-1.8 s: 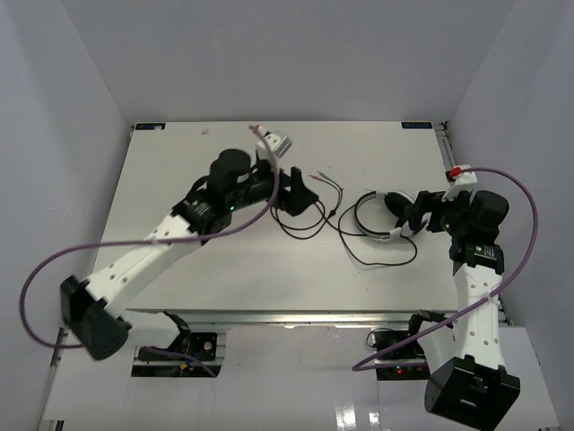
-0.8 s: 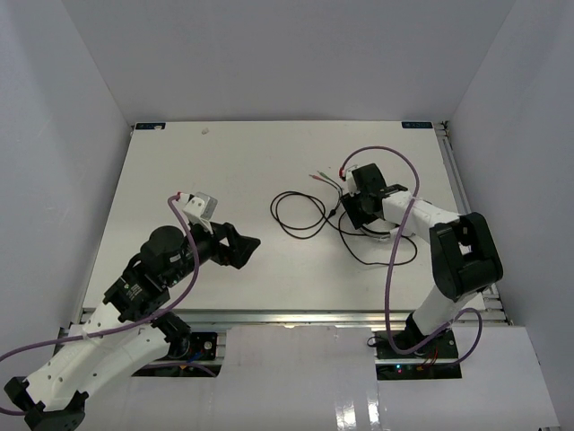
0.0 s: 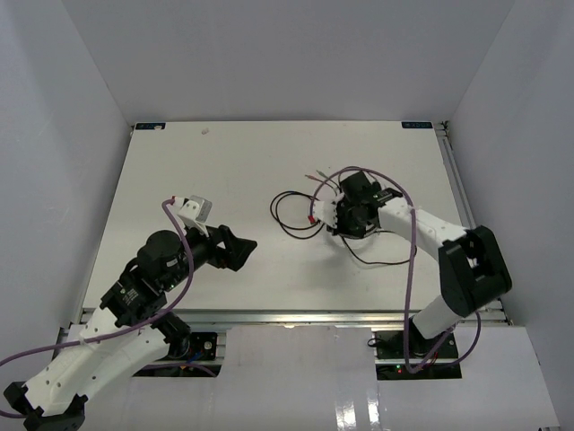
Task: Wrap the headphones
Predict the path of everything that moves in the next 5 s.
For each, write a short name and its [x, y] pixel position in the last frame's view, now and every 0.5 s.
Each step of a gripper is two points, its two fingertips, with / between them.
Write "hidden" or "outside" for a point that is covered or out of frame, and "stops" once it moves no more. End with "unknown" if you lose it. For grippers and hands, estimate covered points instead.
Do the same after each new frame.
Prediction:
white and black headphones: [368, 207] [341, 226] [337, 229] [337, 229] [337, 229] [341, 224] [343, 214] [343, 205] [342, 206] [343, 212] [344, 218]
black headphone cable: [332, 219] [300, 220] [296, 220] [296, 220] [296, 220] [296, 226] [296, 226] [296, 224] [296, 224] [294, 225] [293, 228]
robot's left gripper: [231, 231]/[256, 241] [231, 233]/[256, 241] [234, 232]/[258, 240] [235, 234]/[258, 242] [235, 237]/[259, 244] [234, 236]/[257, 243] [237, 234]/[260, 240] [237, 236]/[261, 243] stops
robot's right gripper: [345, 235]/[345, 234] [360, 264]/[352, 253] [354, 238]/[368, 215] [352, 241]/[361, 240] [356, 247]/[371, 246] [363, 243]/[364, 243] [368, 202]/[374, 198] [369, 207]/[389, 198] [367, 221]/[376, 222] [370, 216]/[370, 216] [383, 204]/[383, 204]

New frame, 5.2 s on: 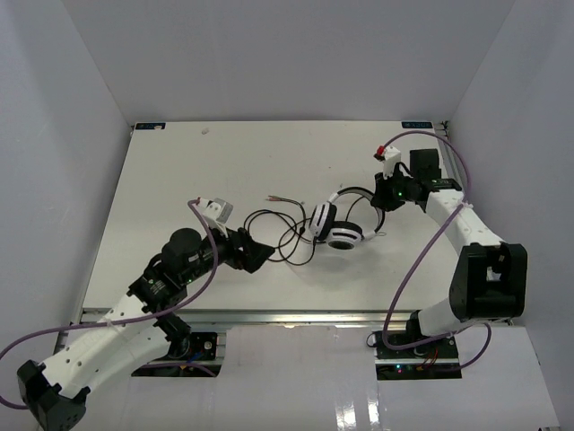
white and black headphones: [344, 220] [344, 189] [345, 145] [351, 136] [353, 136] [353, 139] [353, 165] [348, 229] [348, 224] [353, 191] [343, 186]
black headphone cable: [294, 230] [301, 227] [311, 223] [312, 223] [313, 223] [313, 223] [308, 223] [293, 223] [285, 226] [292, 233] [294, 230]
robot's left gripper: [252, 237]/[274, 248] [279, 236]/[291, 263] [298, 211]/[311, 239] [307, 230]/[319, 257] [321, 229]/[330, 251] [332, 235]/[339, 251] [315, 228]/[315, 228] [292, 190]/[292, 190] [300, 204]/[300, 204] [299, 216]/[299, 216] [323, 174]/[323, 174]
robot's right gripper: [371, 202]/[372, 202] [376, 134]/[377, 134] [376, 126]/[376, 126] [379, 125]/[379, 125] [378, 126]/[379, 126] [376, 133]/[376, 133] [379, 142]/[379, 142] [368, 193]/[368, 193] [375, 194]/[376, 194] [392, 166]/[392, 165] [380, 168]/[381, 168]

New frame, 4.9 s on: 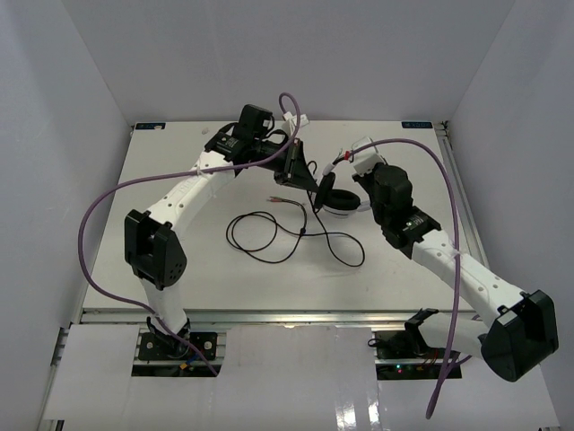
white and black headphones: [346, 187] [330, 184] [334, 158] [339, 143] [341, 131] [342, 130] [340, 135] [341, 141] [348, 143] [350, 147] [347, 175]
black headphone cable: [294, 230] [295, 232] [296, 228] [303, 221] [306, 213] [307, 212] [307, 214] [305, 214] [305, 215] [302, 219] [295, 222]
robot's left gripper: [318, 189]/[318, 189] [340, 186]/[340, 186] [335, 193]/[341, 191] [335, 205]/[352, 209] [305, 247]/[320, 265] [351, 230]/[368, 252] [378, 207]/[395, 230] [392, 203]/[393, 204] [365, 238]/[365, 238] [373, 263]/[373, 263] [335, 231]/[335, 231]
robot's right gripper: [380, 165]/[380, 165] [369, 170]/[370, 169] [368, 156]/[368, 156] [370, 155]/[371, 155] [375, 141]/[375, 141] [376, 139]/[376, 139] [374, 142]/[374, 142] [371, 149]/[372, 149] [382, 151]/[382, 151] [387, 152]/[388, 152] [377, 151]/[377, 151]

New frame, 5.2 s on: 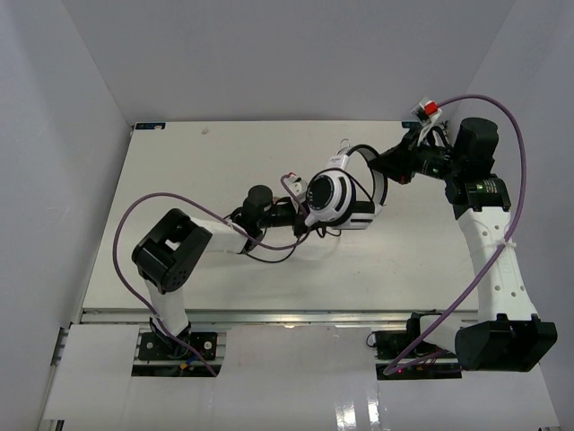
white and black headphones: [345, 191] [353, 211] [352, 205] [345, 186] [338, 175] [344, 149] [357, 133] [374, 131] [383, 121] [387, 115] [389, 112]
black headphone cable: [291, 223] [276, 224] [275, 224] [278, 223] [284, 222] [297, 216] [310, 212] [319, 206] [322, 205] stops
robot's left gripper: [329, 221]/[329, 221] [318, 196]/[318, 196] [323, 197]/[323, 197] [331, 200]/[334, 198] [341, 210]/[347, 207] [352, 243]/[362, 253] [337, 245]/[343, 252] [330, 233]/[335, 239] [326, 246]/[331, 259] [326, 253]/[329, 261] [323, 250]/[327, 263]
robot's right gripper: [368, 161]/[369, 161] [384, 178]/[385, 178] [376, 171]/[376, 171] [380, 164]/[381, 164] [367, 164]/[368, 164] [378, 149]/[378, 149] [390, 143]/[390, 143] [405, 137]/[405, 137] [410, 134]/[411, 134] [412, 128]/[412, 128] [414, 126]/[414, 126]

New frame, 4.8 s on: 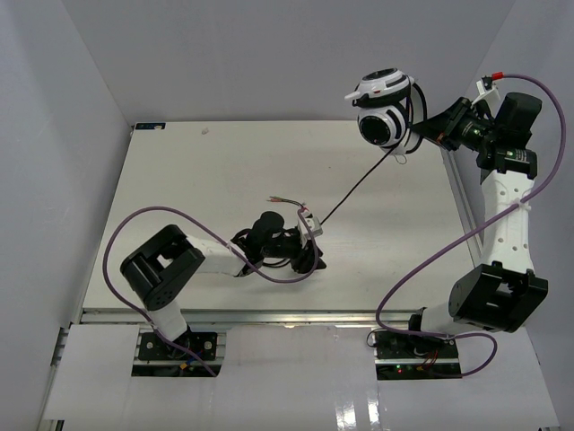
white and black headphones: [389, 111] [389, 114] [380, 147] [369, 197] [348, 233] [343, 194] [348, 158] [361, 123] [374, 114] [379, 129] [367, 211]
black headphone cable: [325, 205] [325, 205] [326, 212] [307, 220] [300, 228] [300, 215] [306, 207] [321, 191] [331, 184] [335, 184] [321, 215]
robot's left gripper: [323, 254]/[327, 265] [327, 252]/[327, 254] [325, 253]/[325, 253] [301, 223]/[301, 223] [314, 209]/[314, 209] [325, 220]/[327, 220] [348, 222]/[355, 225] [343, 235]/[351, 245] [337, 247]/[344, 259] [336, 255]/[336, 255] [311, 219]/[311, 219]
robot's right gripper: [413, 126]/[413, 126] [414, 126]/[414, 126] [405, 140]/[406, 140] [401, 161]/[402, 161] [372, 199]/[373, 198] [381, 172]/[381, 172] [390, 149]/[391, 149] [402, 127]/[403, 127] [415, 121]/[415, 121] [414, 123]/[414, 123] [391, 169]/[391, 169]

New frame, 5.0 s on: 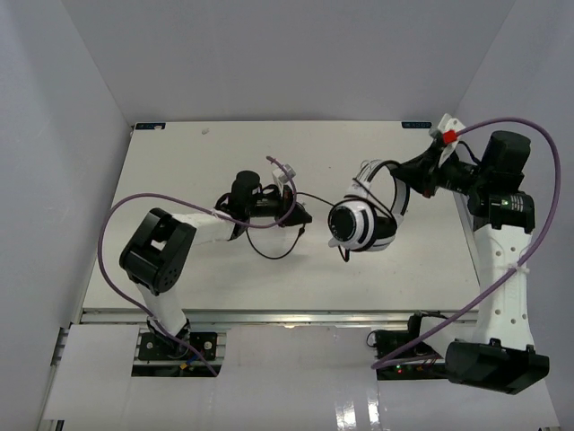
white and black headphones: [367, 211] [360, 200] [353, 189] [358, 157] [361, 127] [403, 112] [387, 187] [374, 222] [359, 192] [345, 161] [355, 134]
black headphone cable: [321, 215] [318, 210] [316, 205] [326, 194] [336, 184] [361, 179] [349, 198] [330, 203] [331, 199] [335, 190] [350, 178]
robot's left gripper: [311, 219]/[311, 219] [316, 217]/[316, 217] [353, 237]/[354, 237] [360, 254]/[367, 263] [337, 263]/[347, 275] [329, 270]/[333, 274] [306, 237]/[306, 237] [307, 186]/[307, 186] [344, 208]/[344, 208] [354, 219]/[357, 221] [351, 235]/[359, 244]
robot's right gripper: [391, 169]/[391, 169] [393, 191]/[393, 190] [388, 166]/[388, 166] [392, 144]/[392, 144] [398, 135]/[398, 135] [433, 122]/[433, 123] [418, 152]/[418, 152] [411, 193]/[411, 192] [390, 180]/[390, 180] [384, 145]/[384, 145] [388, 147]/[388, 147]

